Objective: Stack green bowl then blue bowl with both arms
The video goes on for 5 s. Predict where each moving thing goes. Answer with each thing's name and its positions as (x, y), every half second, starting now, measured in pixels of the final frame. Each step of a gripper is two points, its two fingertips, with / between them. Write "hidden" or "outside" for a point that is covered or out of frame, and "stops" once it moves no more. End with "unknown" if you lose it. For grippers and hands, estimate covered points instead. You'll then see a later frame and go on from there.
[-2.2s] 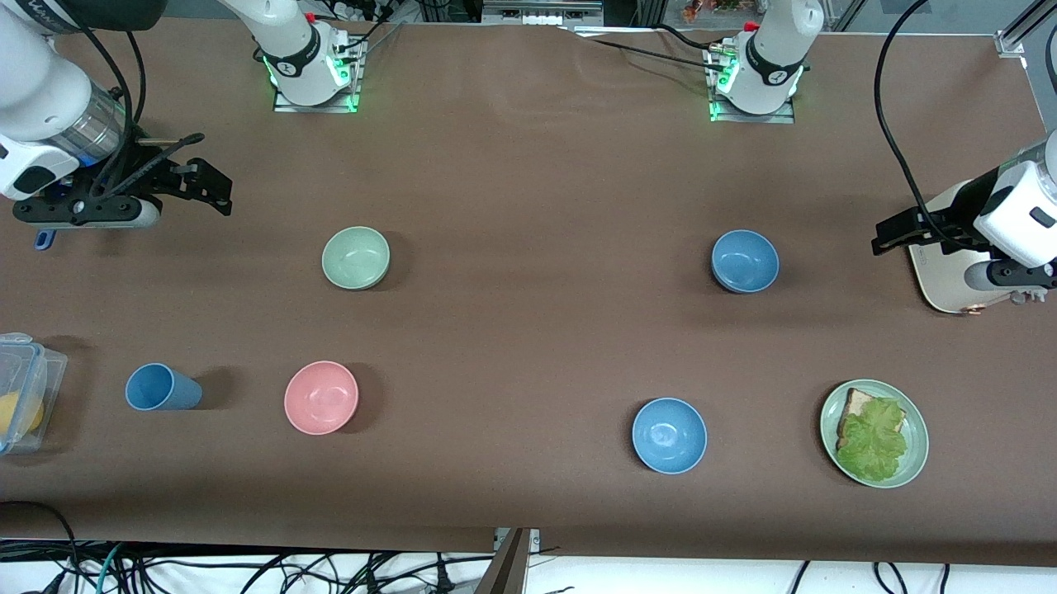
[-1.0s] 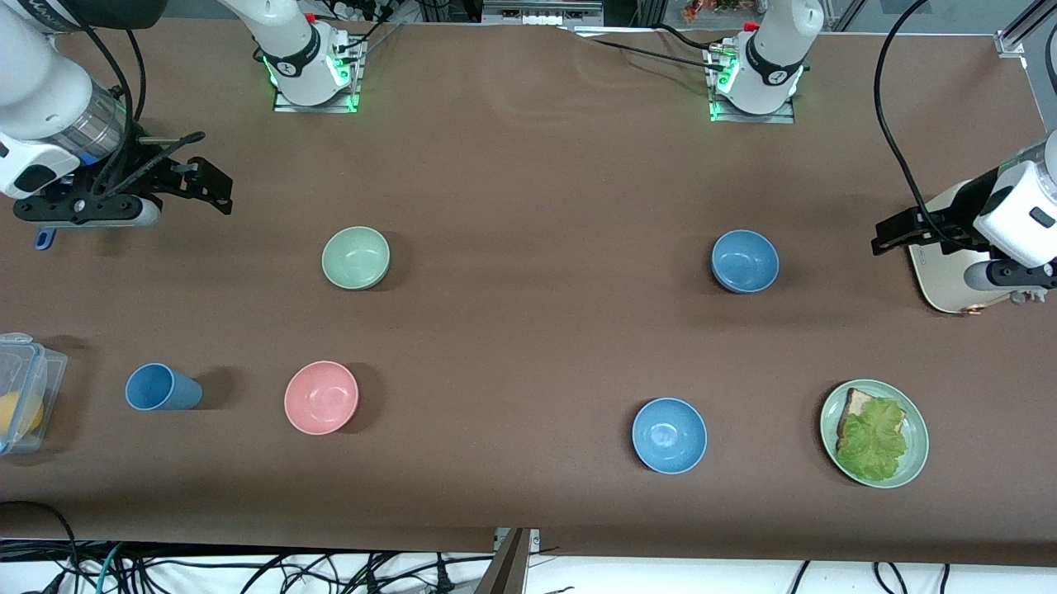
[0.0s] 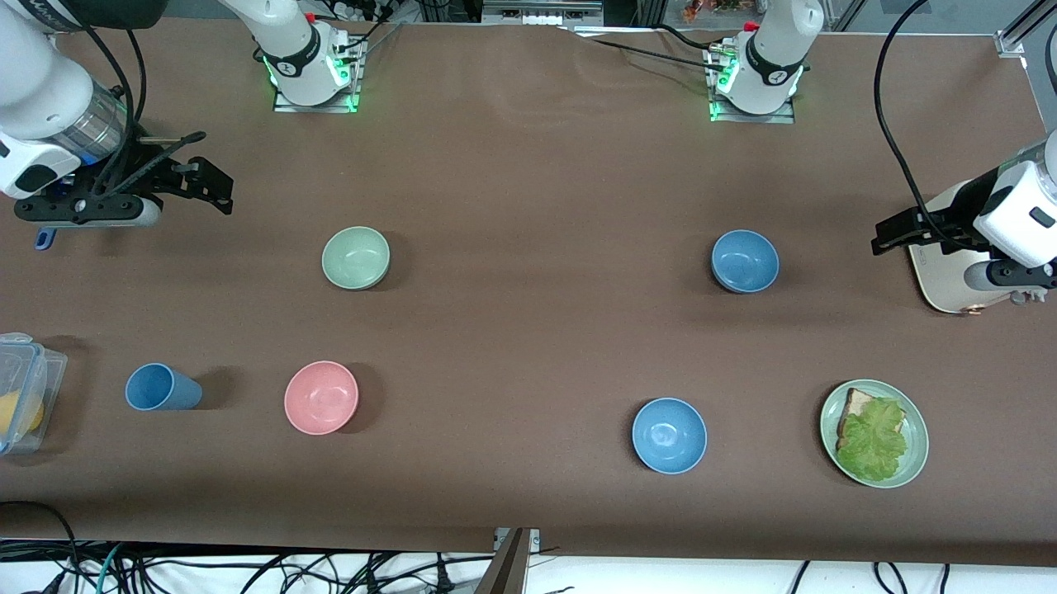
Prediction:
green bowl: (355, 257) (355, 257) (355, 257) (355, 257) (355, 257) (355, 257) (361, 258) (368, 263) (440, 285) (522, 307) (527, 308)
robot's right gripper: (164, 210)/(227, 209) (166, 210)/(229, 209) (168, 210)/(231, 208) (185, 215)/(246, 213) (268, 242)/(317, 241) (303, 246)/(347, 245) (324, 259)/(351, 258) (338, 265)/(340, 265) (409, 280)/(411, 281) (493, 297)/(495, 298) (468, 311)/(490, 319)

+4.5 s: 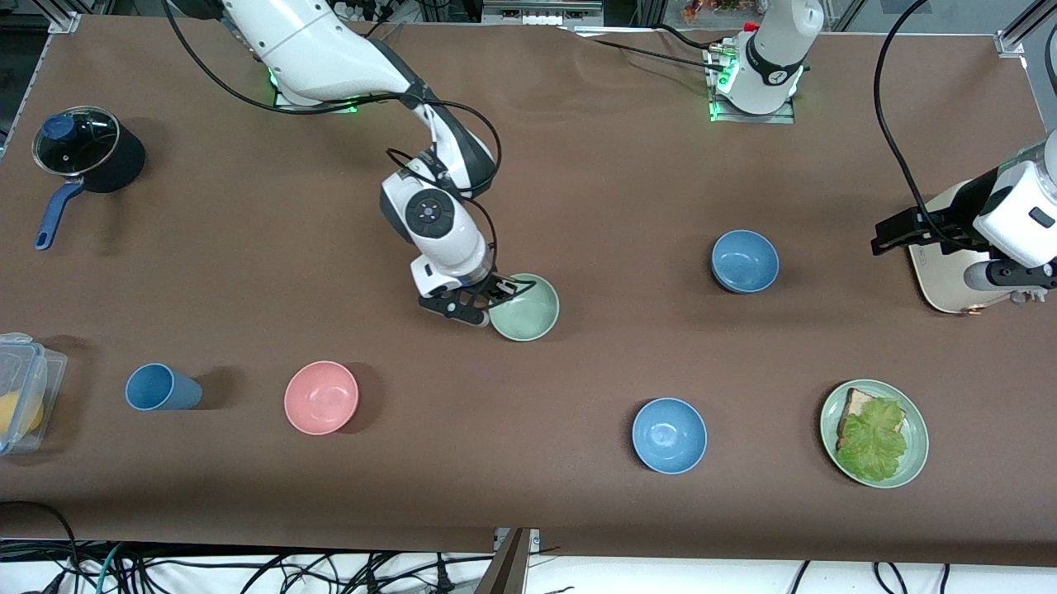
blue bowl: (745, 261) (745, 261) (745, 261) (745, 261) (745, 261) (745, 261) (744, 262) (741, 271) (697, 280) (604, 277) (541, 284)
robot's left gripper: (876, 248)/(938, 247) (874, 249)/(936, 248) (859, 264)/(918, 262) (817, 304)/(868, 301) (783, 302)/(827, 300) (764, 283)/(805, 282) (756, 273)/(788, 274) (765, 274)/(767, 274) (738, 283)/(740, 283) (628, 280)/(630, 281) (570, 285)/(572, 286)
robot's right gripper: (494, 297)/(496, 298) (467, 312)/(490, 320) (285, 316)/(336, 325) (176, 252)/(234, 259) (165, 221)/(222, 230) (170, 225)/(227, 233) (179, 228)/(236, 233) (172, 221)/(229, 226) (156, 220)/(216, 221) (148, 219)/(209, 219) (139, 212)/(201, 213)

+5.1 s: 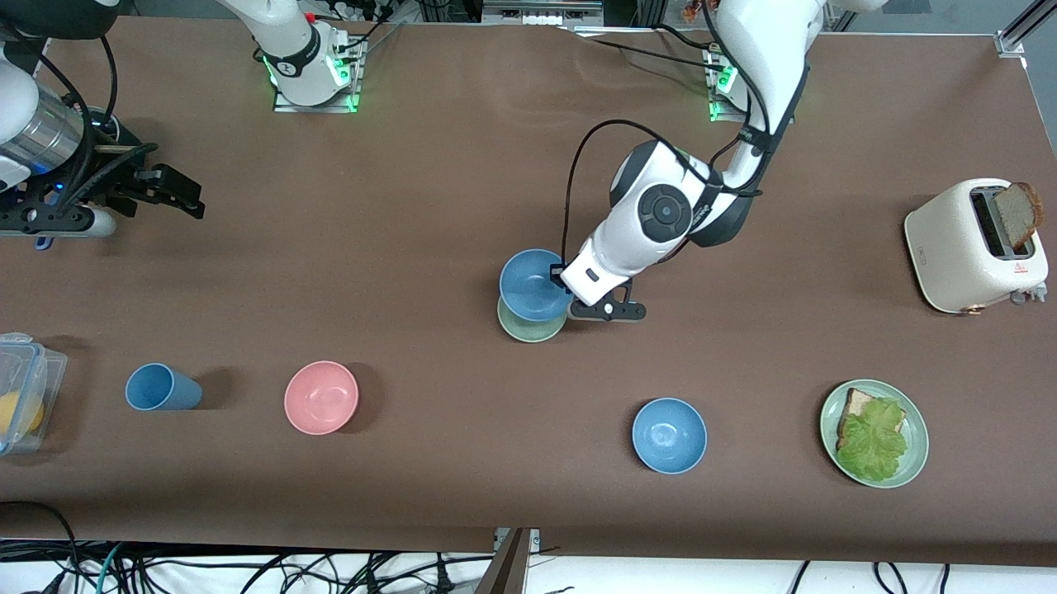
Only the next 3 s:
blue bowl: (535, 285) (533, 298) (532, 307) stops
robot's left gripper: (567, 287)/(569, 287) (565, 300)/(567, 300) (550, 306)/(578, 307) (606, 312)/(657, 308) (795, 297)/(851, 299) (876, 265)/(938, 269) (862, 232)/(925, 236)

